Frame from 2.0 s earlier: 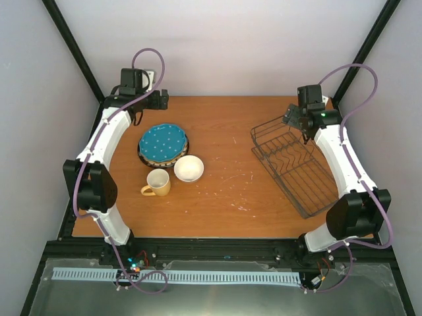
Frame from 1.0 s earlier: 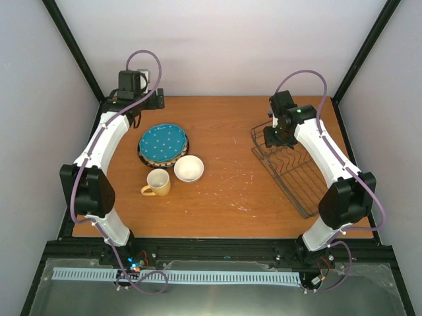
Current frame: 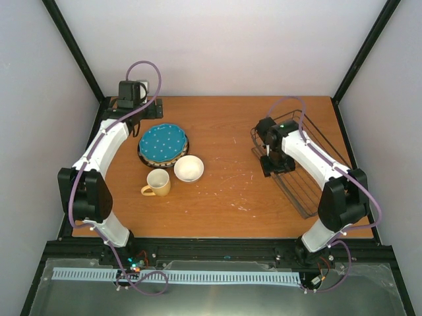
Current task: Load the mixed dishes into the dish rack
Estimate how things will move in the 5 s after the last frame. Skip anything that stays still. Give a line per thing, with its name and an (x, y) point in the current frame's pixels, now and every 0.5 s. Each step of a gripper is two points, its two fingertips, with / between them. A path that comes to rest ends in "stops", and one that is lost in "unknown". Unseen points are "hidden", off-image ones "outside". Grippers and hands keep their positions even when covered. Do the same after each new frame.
dark wire dish rack: (301, 163) (301, 163) (305, 166) (292, 149) (279, 144) (272, 147) stops
robot's left gripper: (136, 106)/(160, 106) (134, 107)/(159, 106) (131, 107)/(155, 106) (125, 106)/(150, 105) (122, 108)/(148, 107) (117, 112)/(144, 112) (114, 114)/(142, 114) (111, 115)/(137, 113) (114, 122)/(140, 119) (115, 126)/(141, 124) (116, 131)/(142, 129)
robot's right gripper: (270, 175)/(285, 172) (272, 181)/(280, 179) (272, 178)/(272, 177) (255, 154)/(255, 154) (243, 147)/(244, 147) (237, 148)/(237, 148) (234, 144)/(245, 145) (231, 122)/(242, 121) (201, 144)/(211, 141) (199, 157)/(208, 154) (199, 164)/(205, 161)

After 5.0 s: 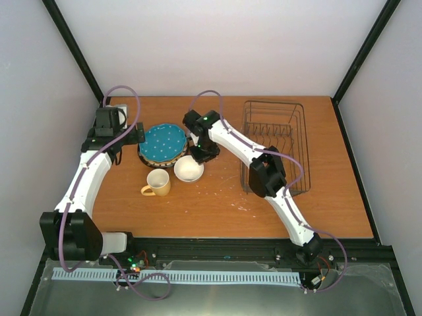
cream bowl with leaf pattern: (189, 169) (189, 170) (202, 150) (215, 128) (215, 127) (214, 129) (211, 135) (206, 141) (200, 149) (197, 153) (199, 142)
robot's left gripper: (116, 131)/(142, 129) (116, 132)/(142, 130) (135, 109)/(162, 120) (163, 110)/(186, 131) (178, 121)/(192, 142) (192, 129)/(200, 150) (202, 136)/(206, 156) (202, 140)/(205, 159) (203, 143)/(203, 158) (199, 156)/(199, 158) (204, 149)/(205, 152)
robot's right gripper: (199, 164)/(205, 162) (201, 167)/(202, 167) (216, 150)/(217, 150) (227, 132)/(228, 132) (231, 130)/(232, 130) (226, 130)/(227, 131) (225, 137)/(226, 137) (217, 144)/(218, 144) (215, 149)/(216, 150) (213, 156)/(214, 156) (213, 144)/(217, 145)

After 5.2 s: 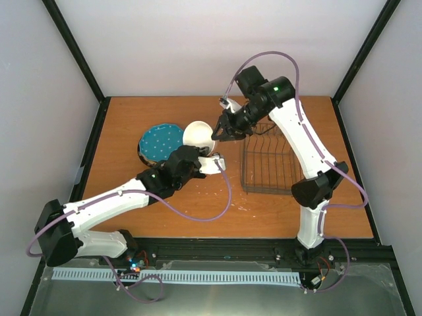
cream bowl with leaf pattern: (200, 138) (207, 130) (205, 119) (204, 107) (201, 86) (199, 83) (198, 84) (197, 84) (199, 84) (208, 83) (221, 77)
robot's left gripper: (208, 148)/(209, 151) (217, 144)/(218, 147) (206, 122)/(207, 125) (207, 104)/(206, 104) (202, 79)/(200, 80) (200, 78)/(198, 78) (200, 78)/(198, 78) (196, 80)/(194, 80) (200, 82)/(192, 84) (205, 83)/(191, 85) (210, 83)/(203, 88)
robot's right gripper: (214, 137)/(220, 139) (250, 103)/(259, 106) (254, 115)/(266, 120) (249, 98)/(247, 109) (228, 90)/(218, 104) (223, 75)/(209, 87) (215, 73)/(199, 82) (206, 72)/(194, 78) (210, 75)/(200, 82) (218, 73)/(208, 81) (234, 63)/(223, 71)

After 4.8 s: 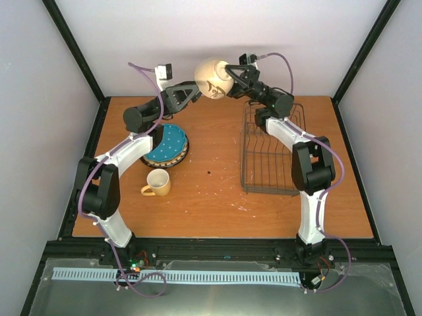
cream bowl with leaf pattern: (214, 78) (232, 77) (252, 87) (264, 116) (269, 149) (266, 155) (264, 161) (262, 165) stops
robot's left gripper: (208, 83)/(197, 87) (207, 79)/(207, 88) (187, 87)/(201, 93) (154, 97)/(174, 98) (144, 106)/(164, 105) (144, 100)/(163, 98) (143, 100)/(163, 98) (142, 101)/(161, 99) (141, 101)/(161, 99) (140, 100)/(160, 98) (140, 97)/(160, 96)
robot's right gripper: (226, 68)/(216, 75) (245, 64)/(234, 71) (262, 73)/(253, 85) (268, 101)/(266, 115) (268, 136)/(272, 149) (267, 144)/(270, 157) (258, 148)/(263, 160) (256, 154)/(263, 166) (255, 154)/(263, 165) (256, 156)/(265, 166) (258, 155)/(268, 165)

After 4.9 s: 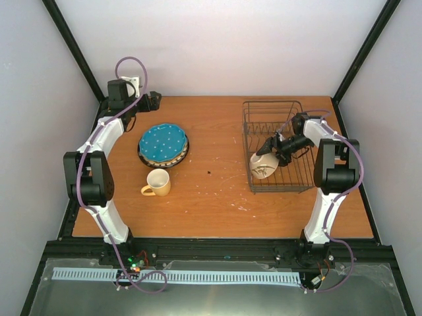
robot's left gripper: (140, 98)/(160, 96) (139, 95)/(159, 93) (138, 92)/(159, 91) (133, 95)/(155, 93) (126, 105)/(137, 103) (135, 129)/(144, 127) (136, 140)/(144, 138) (137, 145)/(144, 143) stops
robot's right gripper: (258, 155)/(267, 165) (259, 157)/(275, 169) (263, 157)/(281, 169) (269, 153)/(290, 162) (266, 117)/(286, 121) (225, 120)/(242, 120) (220, 116)/(237, 116) (220, 118)/(238, 117) (220, 120)/(237, 120) (216, 121)/(234, 121) (196, 133)/(209, 137)

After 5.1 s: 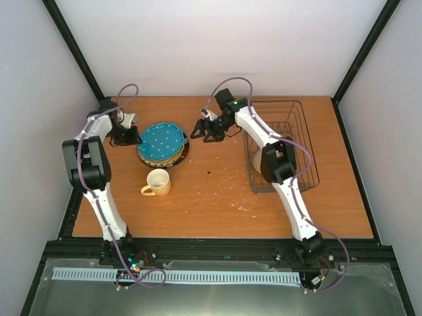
teal polka-dot plate: (161, 142) (167, 142) (167, 142) (165, 141) (165, 140) (167, 128) (171, 119) (174, 112) (176, 108) (248, 92) (272, 120)
robot's left gripper: (139, 143)/(142, 142) (146, 141)/(148, 141) (144, 141)/(147, 141) (144, 140)/(147, 140) (141, 139)/(152, 138) (137, 132)/(156, 131) (155, 112)/(158, 111) (163, 112)/(164, 110) (162, 107)/(166, 101) (140, 97)/(157, 92) (126, 102)/(147, 98)
robot's right gripper: (191, 138)/(203, 142) (179, 138)/(190, 143) (179, 142)/(186, 145) (184, 144)/(185, 144) (182, 143)/(184, 143) (184, 132)/(185, 133) (185, 119)/(186, 120) (181, 108)/(185, 112) (183, 105)/(185, 106) (256, 75)/(260, 76) (275, 115)/(280, 114)

